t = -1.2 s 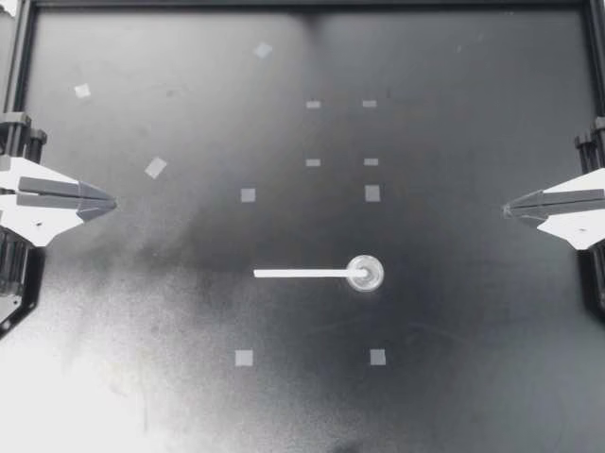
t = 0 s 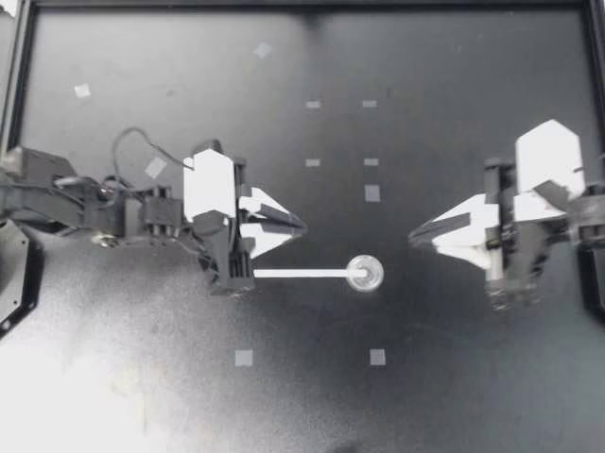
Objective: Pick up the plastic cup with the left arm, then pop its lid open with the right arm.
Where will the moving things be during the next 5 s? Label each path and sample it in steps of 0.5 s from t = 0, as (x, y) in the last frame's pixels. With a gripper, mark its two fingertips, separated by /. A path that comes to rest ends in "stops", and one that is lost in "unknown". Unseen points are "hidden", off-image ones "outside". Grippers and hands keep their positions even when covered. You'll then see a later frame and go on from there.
clear plastic cup: (365, 273) (365, 273) (365, 273) (365, 273) (365, 273) (364, 273) (362, 274) (358, 265) (345, 248) (313, 218) (334, 224)
clear plastic lid: (365, 273) (365, 273) (365, 273) (365, 273) (365, 273) (368, 273) (371, 274) (366, 264) (350, 247) (317, 216) (333, 231)
robot's left gripper: (294, 215)/(296, 235) (308, 234)/(311, 276) (326, 248)/(328, 291) (337, 249)/(339, 292) (345, 250)/(347, 293) (349, 250)/(351, 293) (352, 251)/(354, 293) (354, 262)/(355, 282) (331, 231)/(331, 255) (304, 207)/(306, 233) (320, 211)/(321, 237)
robot's right gripper: (424, 232)/(424, 232) (387, 254)/(387, 254) (384, 261)/(384, 261) (383, 264)/(383, 264) (382, 267)/(382, 267) (383, 272)/(383, 272) (384, 272)/(384, 272) (384, 273)/(384, 273) (429, 244)/(430, 223) (439, 206)/(428, 204) (389, 223)/(372, 223)

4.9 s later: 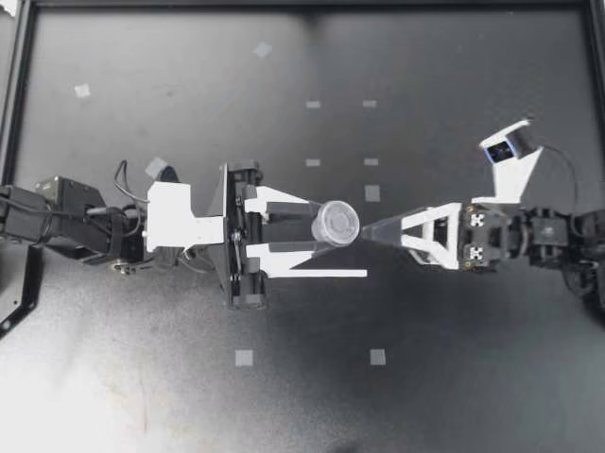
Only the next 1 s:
clear plastic lid: (338, 222) (311, 270) (288, 308)
robot's right gripper: (390, 226)/(374, 226) (571, 189)/(472, 162) (476, 230)/(457, 162)

